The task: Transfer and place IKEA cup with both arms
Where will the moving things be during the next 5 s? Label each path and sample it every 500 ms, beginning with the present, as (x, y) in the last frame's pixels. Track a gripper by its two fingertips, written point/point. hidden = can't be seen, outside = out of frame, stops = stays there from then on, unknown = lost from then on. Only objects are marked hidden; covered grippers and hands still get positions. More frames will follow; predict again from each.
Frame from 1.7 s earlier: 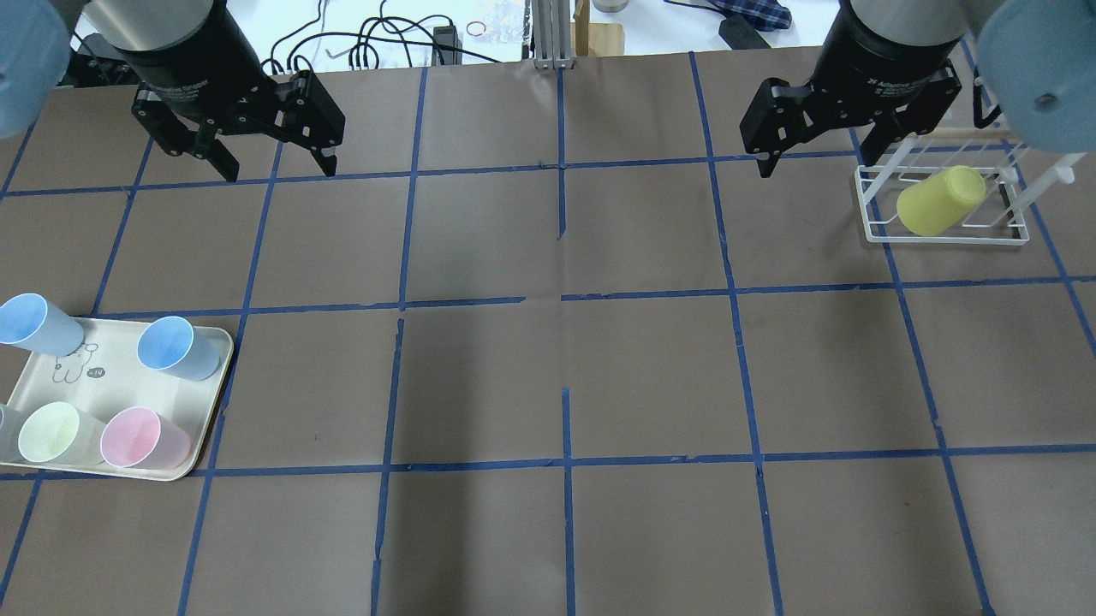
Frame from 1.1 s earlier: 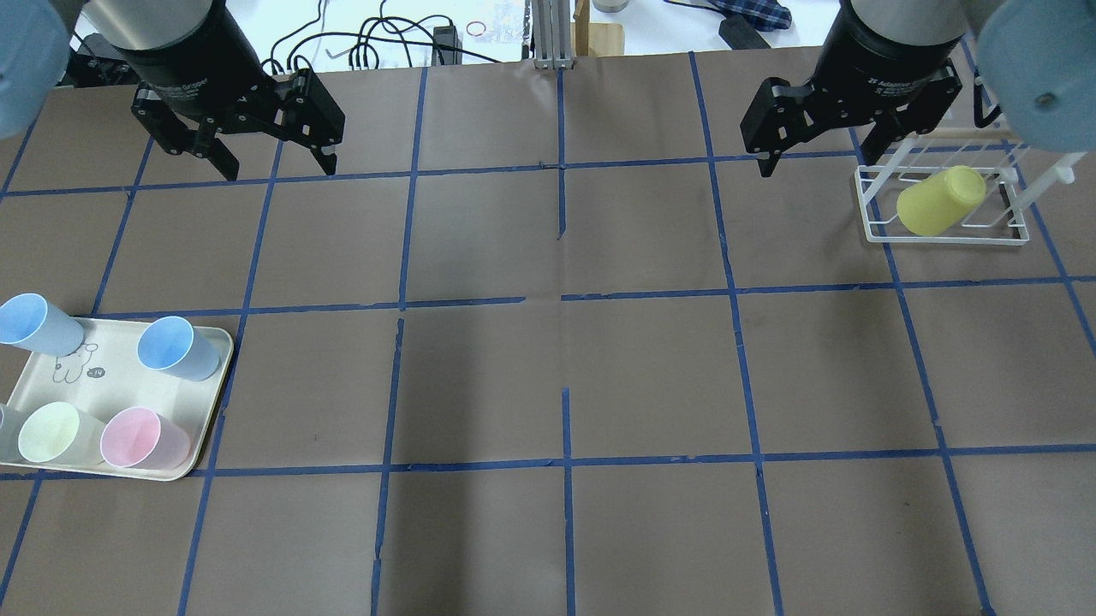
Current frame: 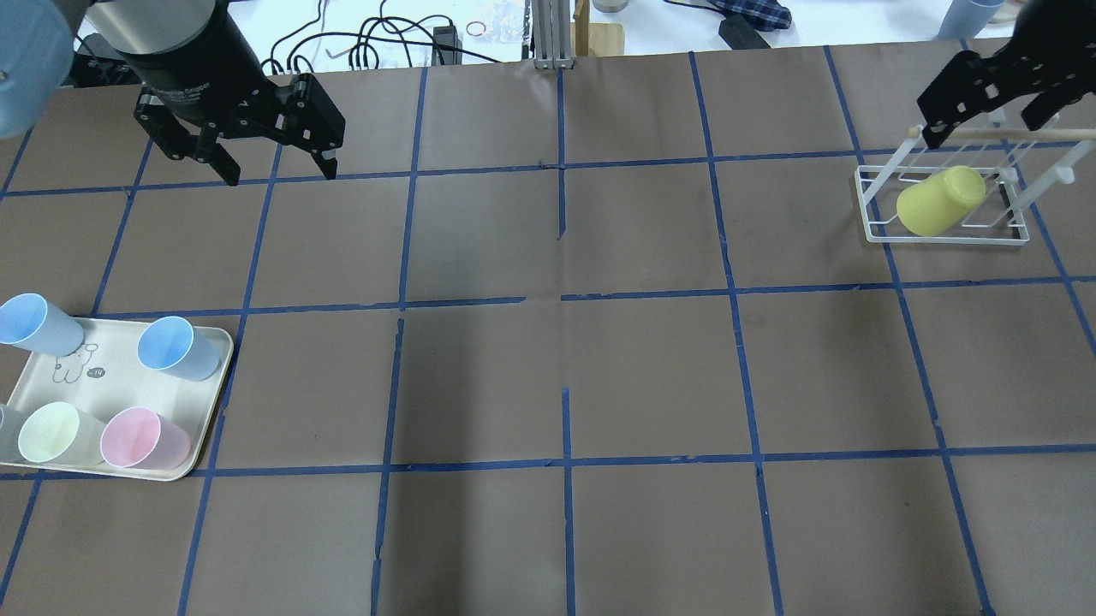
yellow cup: (940, 200) (940, 200) (940, 200) (940, 200) (940, 200) (940, 200) (940, 200) (940, 200) (940, 200) (943, 198) (958, 186)
robot's right gripper: (920, 141)/(1012, 125) (1032, 152)/outside (998, 161)/(1073, 150) (965, 171)/(1034, 162) (945, 189)/(1010, 180) (933, 194)/(996, 185) (928, 196)/(990, 187) (922, 198)/(983, 189) (919, 199)/(980, 189) (924, 200)/(968, 193) (931, 190)/(975, 183)

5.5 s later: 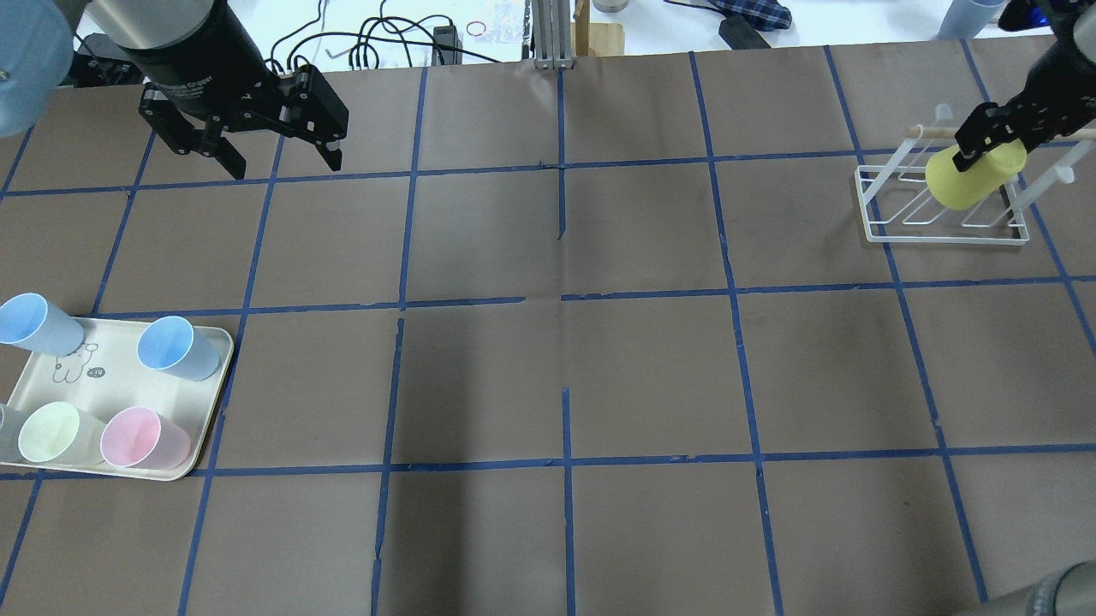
yellow cup: (974, 173) (941, 188) (904, 203) (823, 218) (759, 183) (703, 142) (649, 133) (620, 147) (602, 154) (592, 156) (590, 155)
robot's left gripper: (246, 172)/(334, 164) (256, 163)/(343, 150) (277, 171)/(350, 130) (319, 142)/(351, 52) (397, 183)/(403, 89) (480, 199)/(482, 105) (519, 217)/(522, 127) (548, 213)/(552, 126) (569, 220)/(574, 136) (580, 225)/(585, 156) (589, 201)/(590, 186)
robot's right gripper: (956, 168)/(1004, 160) (964, 166)/(1014, 161) (892, 187)/(931, 200) (830, 190)/(856, 225) (773, 148)/(786, 208) (715, 99)/(721, 174) (669, 86)/(674, 163) (630, 106)/(639, 179) (612, 114)/(624, 186) (602, 114)/(615, 186) (602, 114)/(614, 186)

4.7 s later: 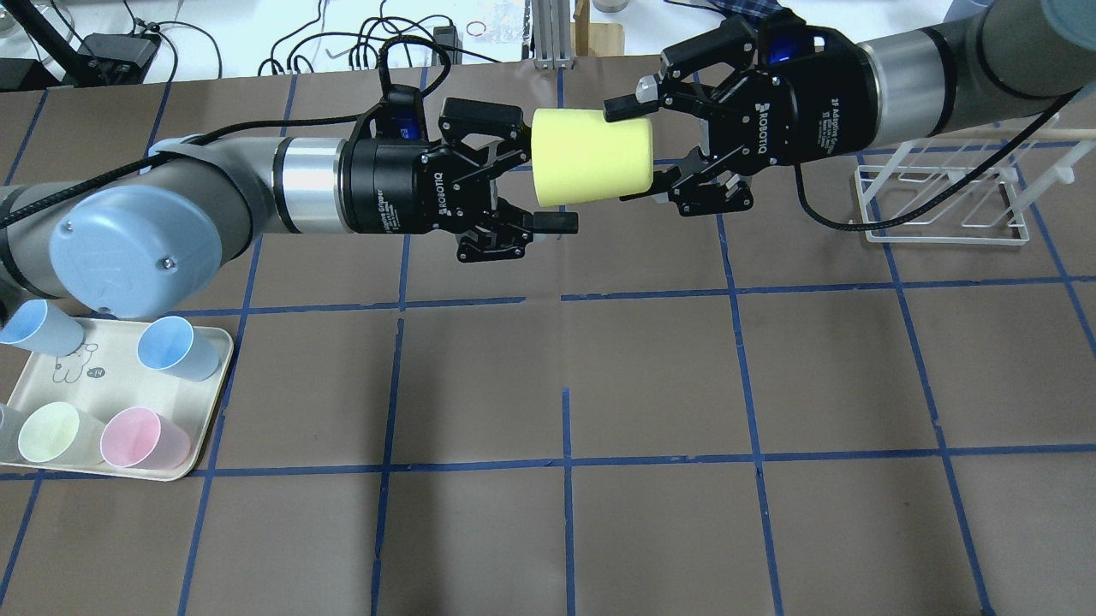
yellow cup: (591, 156) (589, 154) (593, 152) (597, 149) (515, 187) (429, 226) (305, 225) (167, 233) (139, 264) (112, 296) (96, 321)
robot's left gripper: (586, 219)/(590, 171) (588, 194)/(588, 188) (585, 192)/(586, 187) (582, 188)/(582, 185) (529, 203)/(529, 200) (411, 247)/(412, 244) (274, 230)/(276, 229) (131, 231)/(133, 230) (26, 265)/(28, 265) (55, 299)/(56, 299) (74, 314)/(76, 314)
robot's right gripper: (602, 114)/(614, 186) (602, 114)/(614, 186) (610, 93)/(627, 195) (617, 87)/(633, 187) (672, 86)/(686, 178) (713, 119)/(734, 198) (729, 188)/(775, 242) (715, 224)/(790, 247) (728, 213)/(817, 215) (751, 173)/(847, 171) (741, 161)/(834, 158)

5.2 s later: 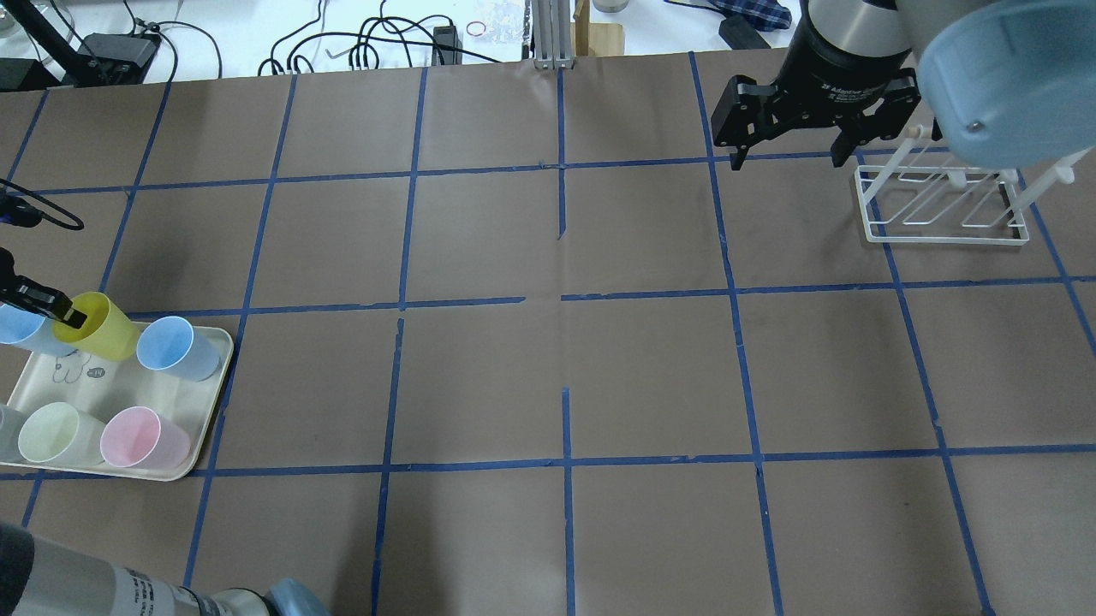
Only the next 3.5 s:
robot's left gripper: (75, 319)/(77, 320) (81, 327)/(83, 327) (82, 326)/(85, 327) (50, 311)/(84, 319) (26, 267)/(80, 275) (95, 183)/(167, 180) (209, 180)/(297, 171) (225, 197)/(316, 194)

